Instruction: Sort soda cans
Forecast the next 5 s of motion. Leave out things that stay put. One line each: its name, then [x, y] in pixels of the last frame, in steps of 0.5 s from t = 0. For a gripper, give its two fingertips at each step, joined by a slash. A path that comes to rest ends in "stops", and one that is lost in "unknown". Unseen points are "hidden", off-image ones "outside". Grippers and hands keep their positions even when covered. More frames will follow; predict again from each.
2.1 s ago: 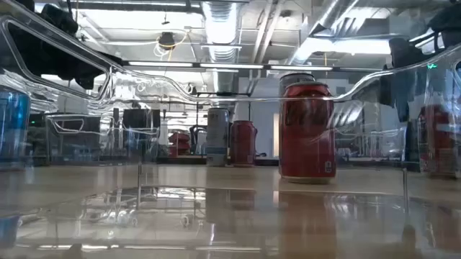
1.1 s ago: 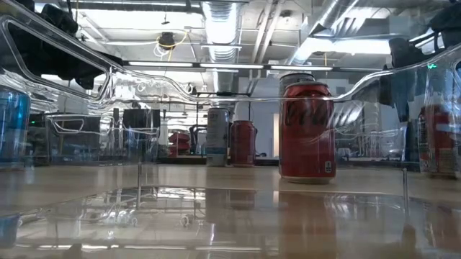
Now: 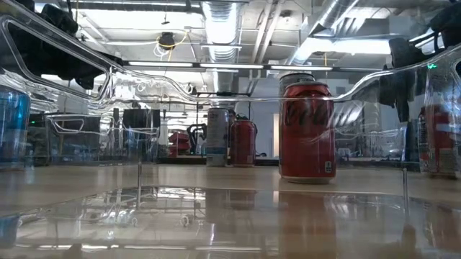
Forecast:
robot's left gripper: [122, 68]/[122, 67] [122, 67]/[122, 67] [122, 67]/[122, 67] [123, 49]/[122, 48] outside outside [119, 10]/outside [58, 47]/[62, 35] [40, 68]/[43, 63] [28, 81]/[29, 78] [29, 81]/[21, 77]
robot's right gripper: [351, 97]/[352, 99] [350, 94]/[351, 96] [356, 94]/[358, 96] [351, 75]/[351, 78] [352, 65]/[352, 67] [350, 64]/[351, 70] [350, 50]/[353, 63] [350, 53]/[351, 69] stops

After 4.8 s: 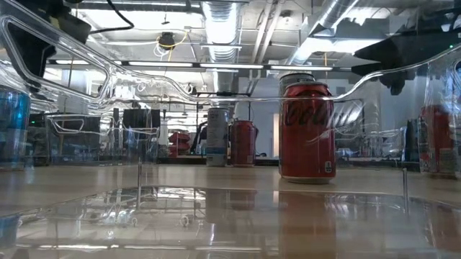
blue soda can: [10, 128] [10, 128] [10, 128] [10, 128] [10, 128] [22, 127] [58, 103] [98, 84] [125, 80] [100, 105] [76, 131]
robot's left gripper: [35, 81]/[31, 79] [25, 77]/[12, 69] [36, 81]/[27, 77] [27, 89]/[12, 86] [14, 99]/outside [25, 101]/[16, 99] [56, 78]/[54, 72] [105, 61]/[105, 58] [120, 57]/[124, 56] [93, 80]/[101, 82] [69, 109]/[76, 113]
robot's right gripper: [353, 55]/[352, 70] [353, 53]/[352, 69] [353, 57]/[352, 72] [353, 60]/[352, 75] [353, 59]/[352, 74] [353, 59]/[352, 75] [353, 57]/[352, 73] [353, 60]/[352, 75] [353, 63]/[352, 78] [353, 74]/[352, 88] [353, 69]/[352, 84]

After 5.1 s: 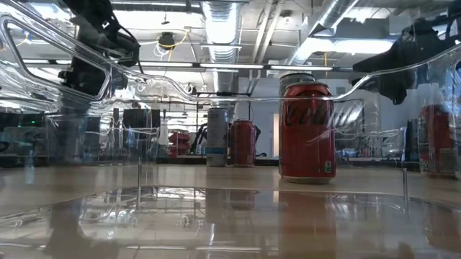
robot's left gripper: [69, 111]/[76, 114] [70, 112]/[77, 116] [81, 89]/[90, 92] [76, 47]/[87, 40] [62, 31]/[57, 12] [23, 59]/[7, 37] outside outside outside outside outside

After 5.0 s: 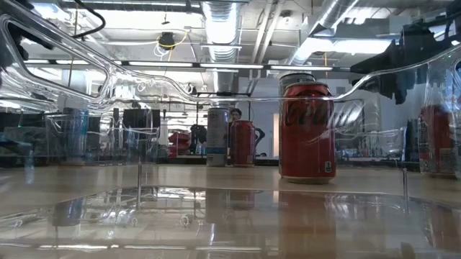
blue soda can: hidden hidden [92, 82] [115, 86] [116, 101] [99, 133] [99, 134] [109, 135] stops
robot's left gripper: outside [40, 66]/[34, 58] [103, 53]/[101, 48] [127, 55]/[128, 53] [113, 73]/[115, 71] [104, 108]/[103, 106] [108, 110]/[107, 109] [103, 102]/[103, 101] [108, 83]/[109, 85] [138, 31]/[142, 23] [172, 29]/[174, 17]
robot's right gripper: [350, 70]/[352, 84] [350, 67]/[352, 81] [350, 66]/[352, 80] [350, 70]/[352, 83] [350, 76]/[353, 88] [350, 77]/[353, 89] [350, 76]/[353, 89] [350, 74]/[352, 87] [350, 69]/[352, 84] [356, 29]/[352, 50] [365, 32]/[364, 53]

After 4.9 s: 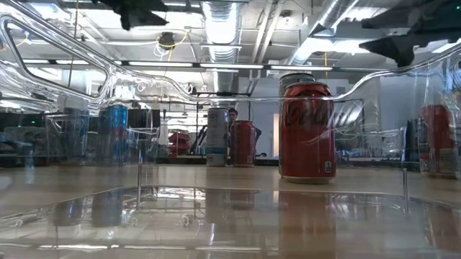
robot's left gripper: [167, 22]/[169, 10] [187, 53]/[189, 44] [202, 73]/[205, 68] [205, 84]/[208, 81] [208, 80]/[210, 77] [208, 80]/[210, 77] [207, 82]/[209, 78] stops
robot's right gripper: [361, 27]/[359, 48] [383, 20]/[385, 46] [433, 54]/[445, 66] [457, 47]/outside outside outside outside outside outside outside outside

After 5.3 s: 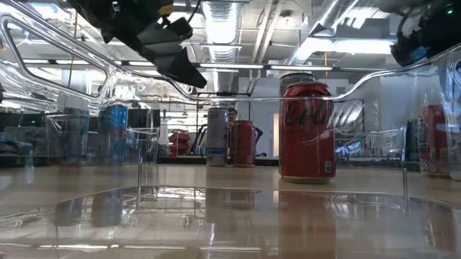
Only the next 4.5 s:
slim silver can: [457, 133] [431, 117] [372, 96] [279, 97] [237, 96] [217, 87] [211, 84] [212, 86] [212, 85] [207, 48]
robot's left gripper: [204, 85]/[207, 82] [203, 85]/[206, 83] [207, 81]/[209, 77] [207, 81]/[209, 78] [209, 80]/[208, 76] [217, 68]/[214, 61] [225, 81]/[225, 72] [232, 76]/[231, 69] [231, 77]/[230, 71] [234, 49]/[235, 41]
robot's right gripper: outside [437, 77]/[443, 90] [366, 72]/[374, 79] [281, 74]/[288, 79] [239, 71]/[244, 77] [226, 60]/[229, 66] [220, 54]/[222, 61] [225, 62]/[227, 67] [235, 60]/[238, 69] [247, 43]/[256, 53]

